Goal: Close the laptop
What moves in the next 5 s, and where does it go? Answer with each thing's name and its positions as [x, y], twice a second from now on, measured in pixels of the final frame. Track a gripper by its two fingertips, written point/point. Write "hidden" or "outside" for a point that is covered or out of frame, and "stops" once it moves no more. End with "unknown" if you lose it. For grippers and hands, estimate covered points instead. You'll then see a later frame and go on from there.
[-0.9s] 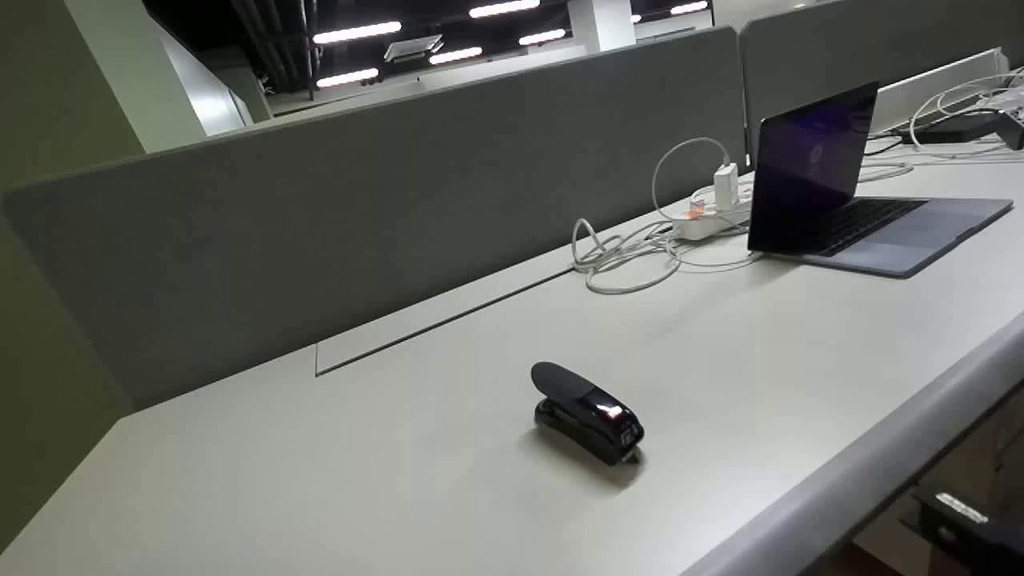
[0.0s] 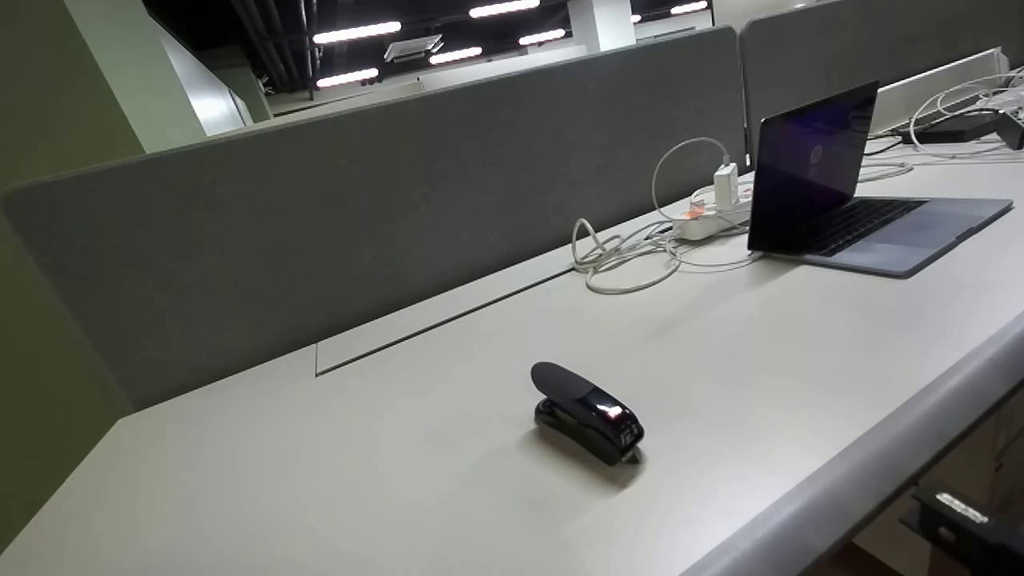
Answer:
black two-finger gripper: outside outside [853, 14]/[898, 0] [846, 25]/[891, 8] [834, 44]/[880, 22] [798, 75]/[835, 54] [787, 96]/[818, 80] [798, 103]/[829, 87] [811, 106]/[840, 91] [822, 110]/[851, 97] [845, 129]/[877, 116]

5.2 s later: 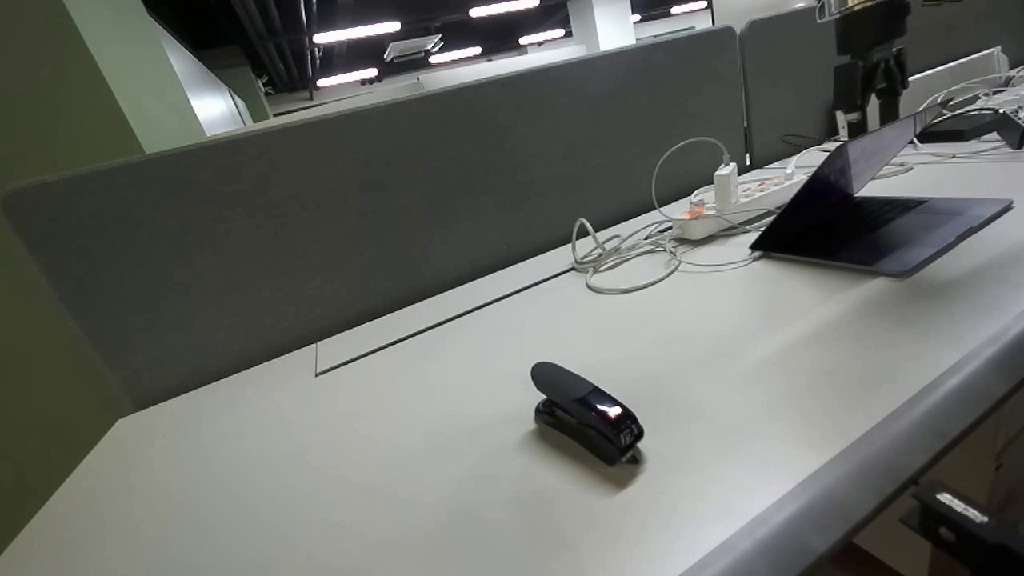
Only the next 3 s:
gray laptop: [869, 200] [876, 207] [880, 218] [883, 229] stops
black two-finger gripper: [856, 138]/[890, 125] [879, 156]/[915, 143] [911, 178]/[959, 157] [950, 218]/[1008, 194] [941, 224]/[1000, 201] [935, 226]/[995, 205] [930, 226]/[990, 206]

